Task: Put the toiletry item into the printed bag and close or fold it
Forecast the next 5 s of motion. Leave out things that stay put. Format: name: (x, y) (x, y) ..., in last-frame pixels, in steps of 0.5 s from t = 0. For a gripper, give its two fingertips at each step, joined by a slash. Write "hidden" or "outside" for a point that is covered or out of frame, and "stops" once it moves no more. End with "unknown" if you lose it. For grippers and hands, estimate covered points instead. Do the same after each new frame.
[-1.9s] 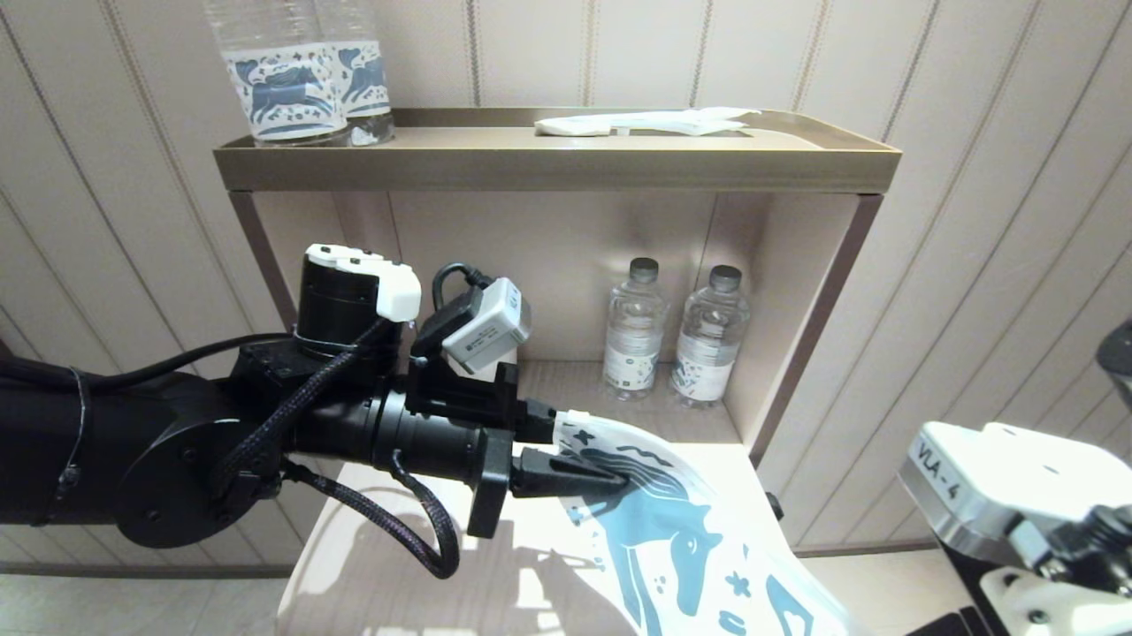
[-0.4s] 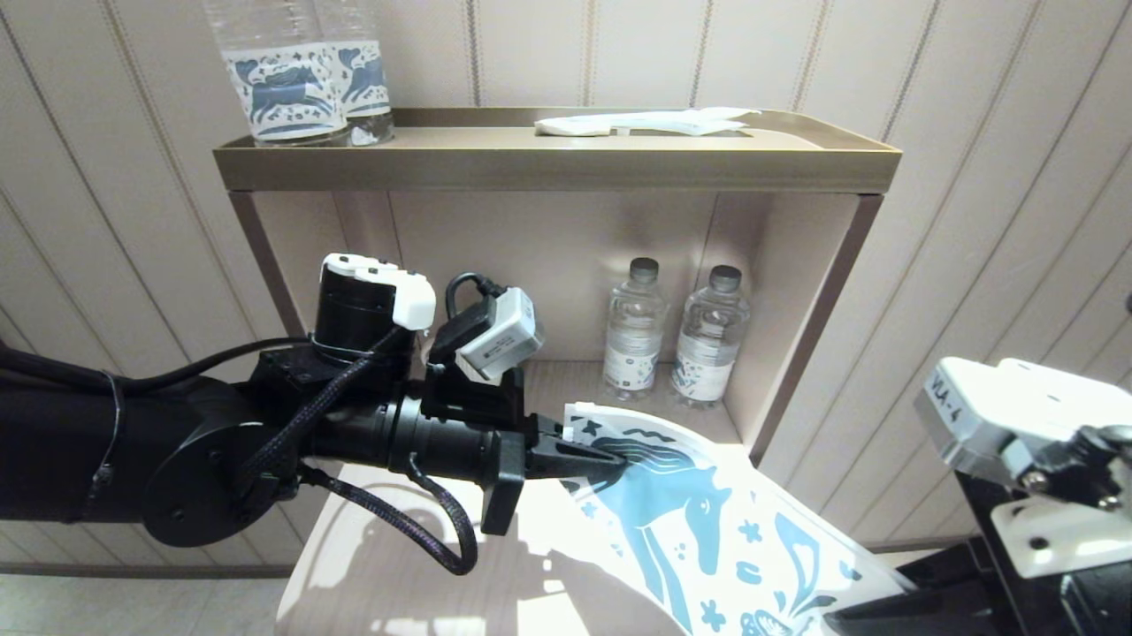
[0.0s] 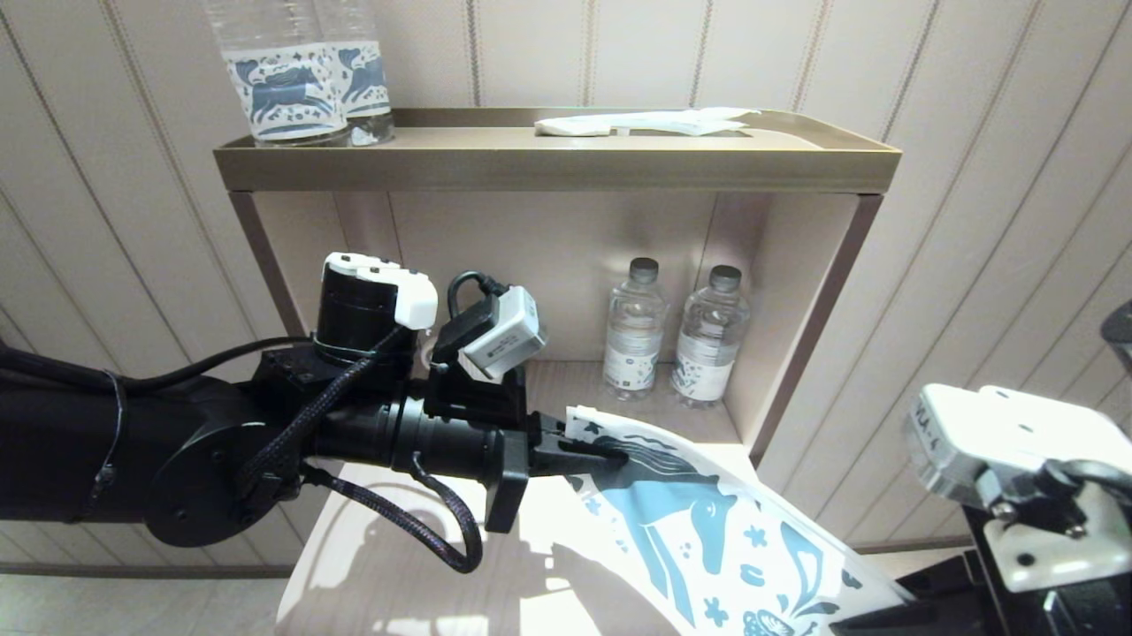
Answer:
white and blue printed zip bag: (718, 544) (702, 550) (702, 551) (701, 550) (700, 548) (701, 549) (706, 550) (712, 551) (685, 558) stops
robot's right gripper: (835, 629)/(834, 620) outside/(788, 553) (719, 591)/(735, 469) (597, 510)/(638, 404) (541, 467)/(596, 376) (539, 472)/(594, 379) (556, 448)/(586, 396) (570, 422)/(574, 416) (585, 448)/(588, 442) (607, 464)/(610, 457) (610, 466)/(613, 459)

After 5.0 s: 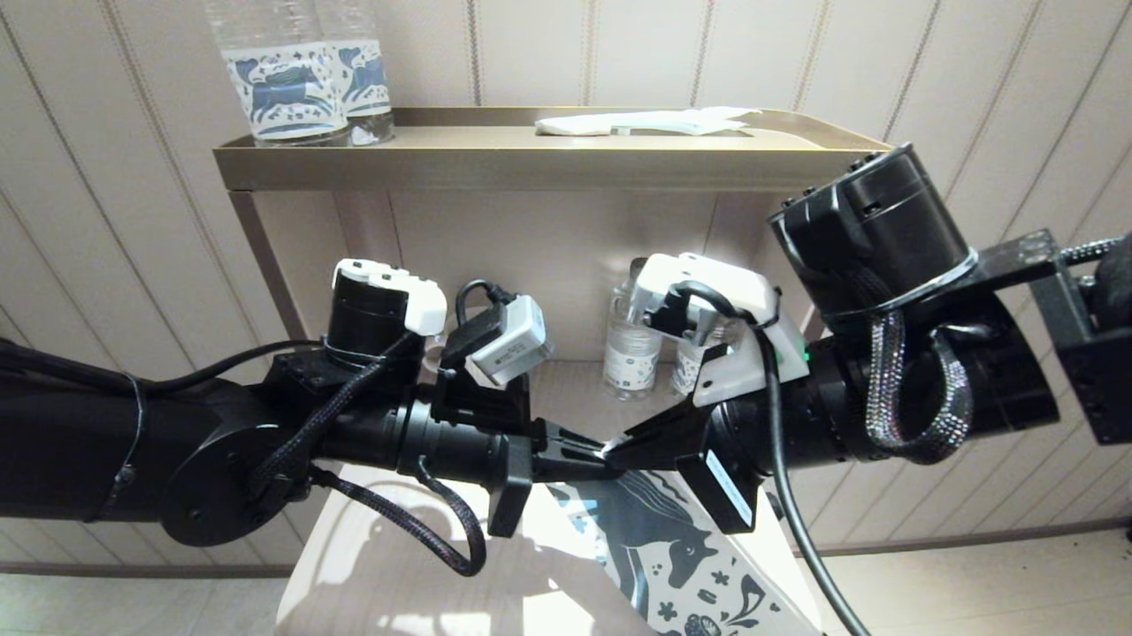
white and blue printed zip bag: (683, 565) (684, 567) (672, 563) (665, 549) (657, 540) (660, 537) (663, 534) (661, 520) (663, 521) stops
robot's left gripper: (622, 452)/(623, 454) (619, 452)/(623, 467) (612, 428)/(632, 502) (600, 414)/(626, 501) (602, 417)/(626, 513) (606, 417)/(628, 519) (609, 431)/(622, 492) (614, 460)/(615, 462) stops
robot's right gripper: (610, 466)/(613, 459) (596, 471)/(599, 464) (576, 459)/(578, 453) (559, 426)/(562, 422) (552, 425)/(554, 420) (554, 426)/(557, 422) (553, 424)/(556, 420) (553, 421)/(556, 416) (569, 441)/(571, 436) (605, 442)/(607, 437) (619, 453)/(621, 448)

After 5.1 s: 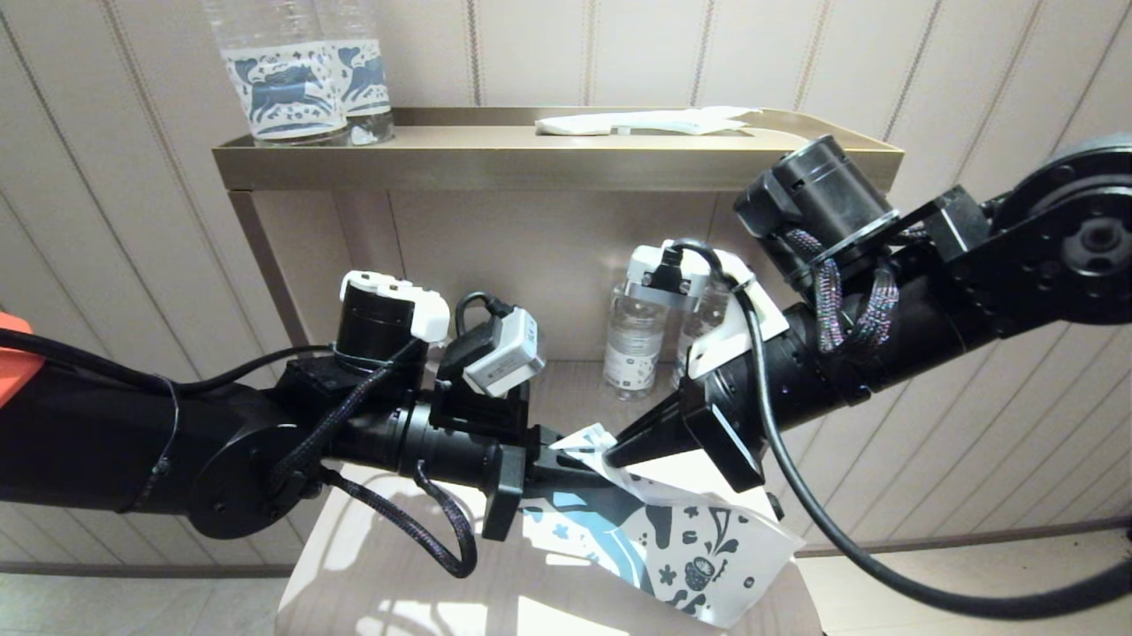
white and blue printed zip bag: (663, 530) (655, 517) (656, 507) (656, 496) (656, 486) stops
robot's left gripper: (613, 460)/(614, 463) (613, 458)/(613, 461) (612, 453)/(613, 455) (611, 448)/(612, 450) (622, 440)/(622, 442) stops
robot's right gripper: (620, 455)/(622, 450) (618, 450)/(619, 447) (631, 424)/(632, 422) (689, 420)/(690, 418) (642, 398)/(643, 396) (634, 388)/(646, 378) (647, 389)/(649, 387) (629, 405)/(631, 403) (610, 405)/(612, 403) (609, 408)/(610, 406) (615, 398)/(616, 396)

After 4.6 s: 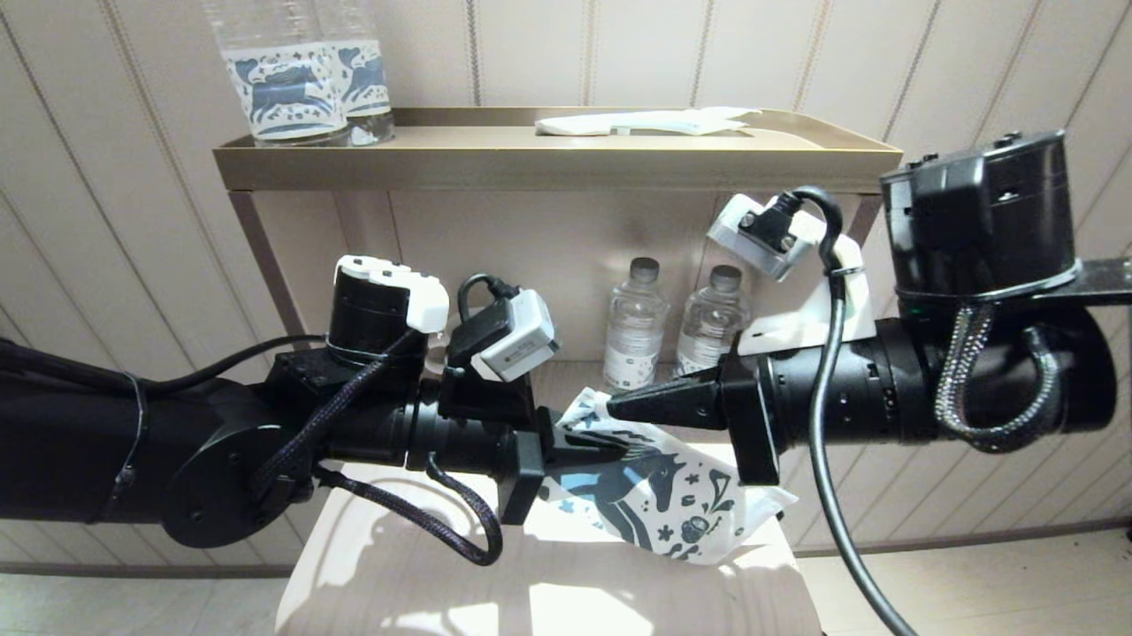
white and blue printed zip bag: (658, 482) (659, 486) (661, 490) (662, 492) (660, 495) (661, 497) (661, 500) (667, 500) (675, 503) (698, 526) (690, 521)
robot's left gripper: (626, 442)/(627, 445) (627, 444)/(627, 446) (629, 448)/(630, 451) (636, 457)/(637, 460) (637, 459)/(638, 462) (636, 459)/(637, 461) (637, 459)/(638, 461) (636, 459)/(637, 461) (641, 471)/(642, 473) (643, 493)/(644, 496) (642, 482)/(643, 485)
robot's right gripper: (613, 405)/(615, 403) (614, 400)/(616, 398) (598, 418)/(629, 384) (578, 441)/(624, 391) (572, 442)/(623, 387) (588, 432)/(613, 404) (598, 433)/(600, 429) (621, 455)/(623, 451) (610, 432)/(613, 427) (586, 433)/(589, 429) (578, 447)/(581, 443)

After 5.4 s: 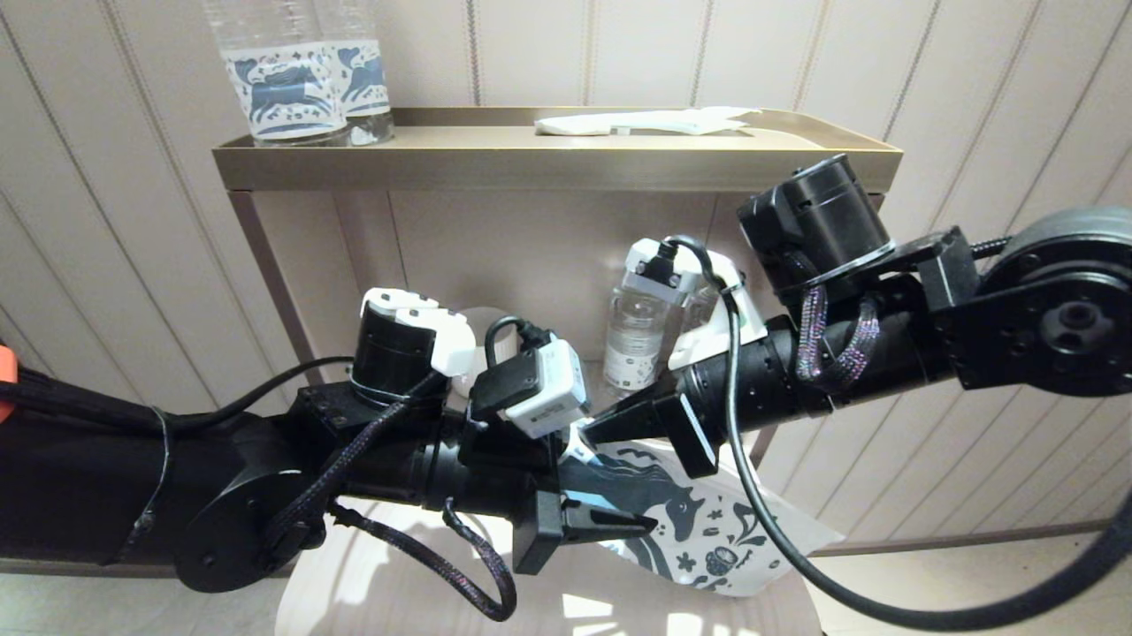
white and blue printed zip bag: (688, 512) (687, 524) (686, 533) (683, 528) (674, 529) (677, 541) (676, 547) (670, 543) stops
robot's left gripper: (633, 452)/(649, 507) (627, 408)/(657, 497) (622, 417)/(655, 522) (627, 431)/(648, 504) (639, 462)/(639, 465) (638, 465)/(639, 468) stops
robot's right gripper: (577, 446)/(580, 441) (572, 450)/(575, 446) (573, 447)/(575, 442) (571, 444)/(573, 440) (570, 445)/(572, 441) (590, 458)/(592, 454) (629, 468)/(631, 464) (650, 472)/(651, 470) (636, 434)/(637, 432) (612, 413)/(613, 411) (604, 408)/(606, 406)

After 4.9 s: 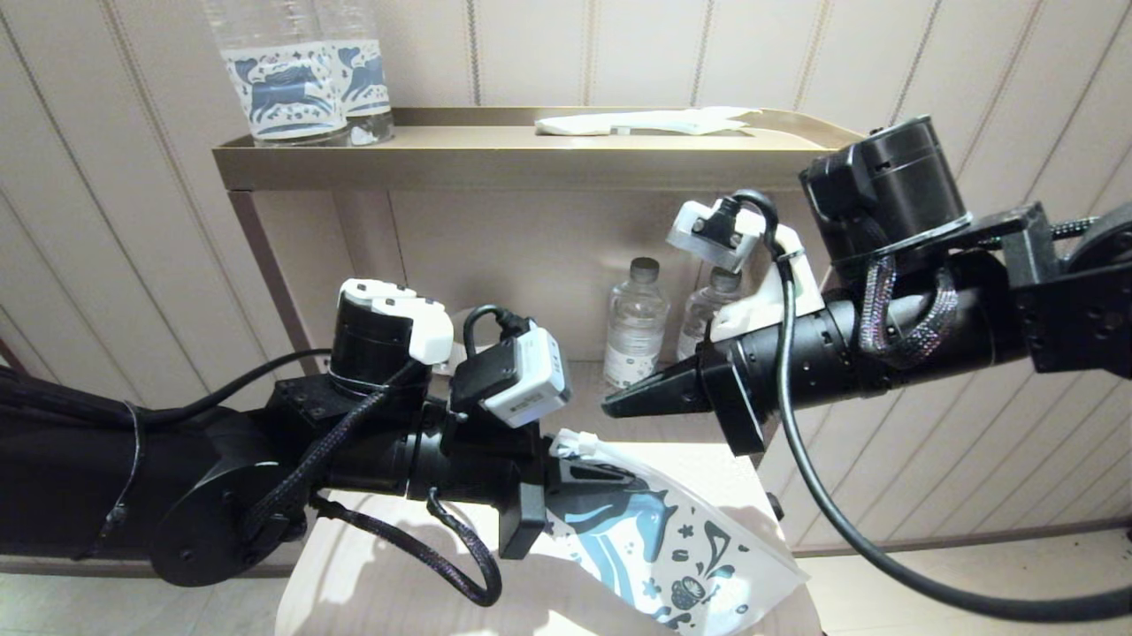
white and blue printed zip bag: (667, 541) (665, 541) (665, 541) (667, 544) (667, 545) (667, 546) (669, 549) (674, 554) (675, 556) (670, 555) (664, 564)
robot's right gripper: (607, 407)/(608, 405) (588, 418)/(605, 392) (573, 440)/(606, 387) (573, 483)/(601, 408) (571, 470)/(594, 412) (576, 450)/(578, 446) (583, 464)/(584, 460) (607, 476)/(608, 471) (625, 486)/(625, 481) (671, 503)/(672, 498) (739, 561)/(739, 555)

